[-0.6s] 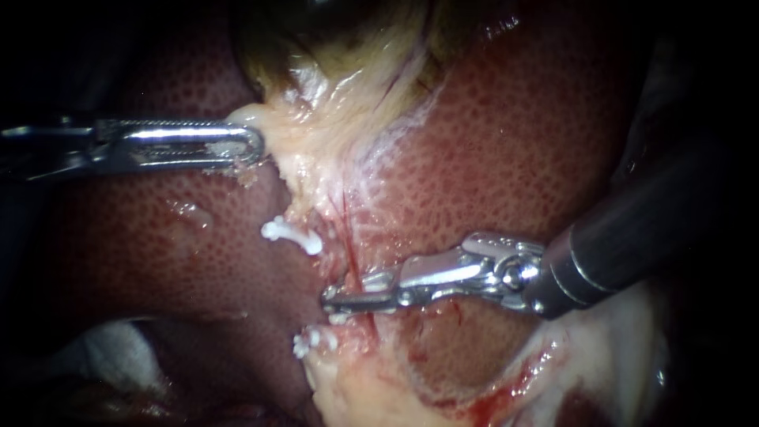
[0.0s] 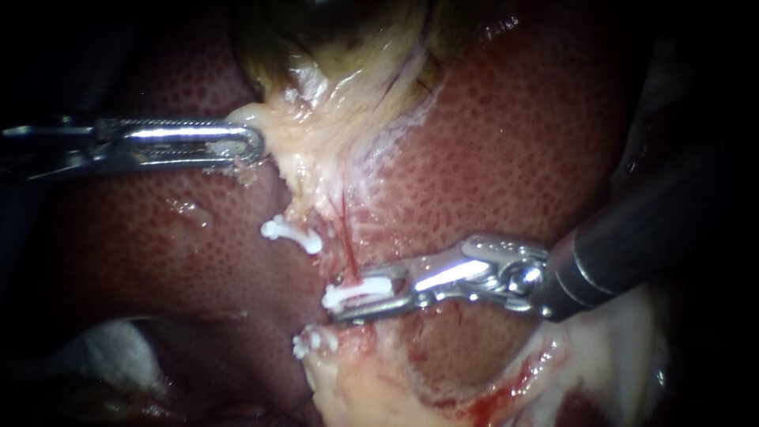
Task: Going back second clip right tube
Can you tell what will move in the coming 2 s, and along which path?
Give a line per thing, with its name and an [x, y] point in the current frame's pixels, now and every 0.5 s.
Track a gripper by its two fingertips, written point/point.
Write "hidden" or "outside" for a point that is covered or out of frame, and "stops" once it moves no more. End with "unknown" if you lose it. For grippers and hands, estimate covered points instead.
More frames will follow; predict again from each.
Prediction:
white surgical clip: [358, 291] [357, 288] [359, 288] [370, 288] [378, 288]
left gripper: [263, 139]/[263, 149] [263, 139]/[263, 150] [266, 143]/[266, 154] [291, 159]/[291, 170] [337, 174]/[337, 185]
right gripper: [332, 282]/[333, 318] [372, 247]/[368, 295] [447, 201]/[449, 265] [465, 189]/[467, 255] [464, 192]/[466, 257]

